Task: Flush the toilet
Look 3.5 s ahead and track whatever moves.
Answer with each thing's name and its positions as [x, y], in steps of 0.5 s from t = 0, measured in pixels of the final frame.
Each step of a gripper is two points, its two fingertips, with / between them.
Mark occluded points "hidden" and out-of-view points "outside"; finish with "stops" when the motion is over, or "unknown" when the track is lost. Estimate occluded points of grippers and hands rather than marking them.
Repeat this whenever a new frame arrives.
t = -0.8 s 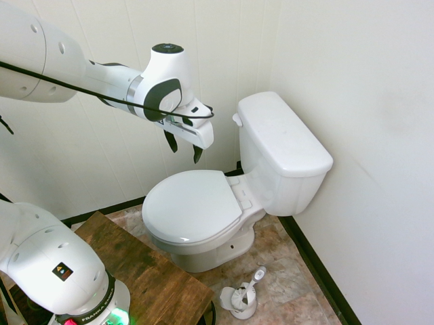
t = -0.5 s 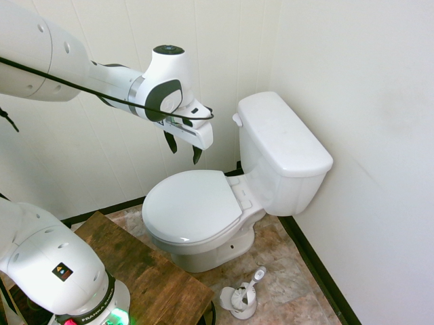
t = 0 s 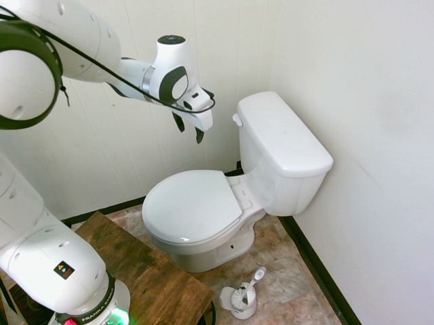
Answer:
robot gripper: [182, 132]/[199, 144] [198, 117]/[212, 129] [211, 115]/[220, 123] [223, 114]/[229, 119] [235, 113]/[237, 114] [235, 116]/[237, 117] [235, 119]/[237, 120] [235, 120]/[237, 121]

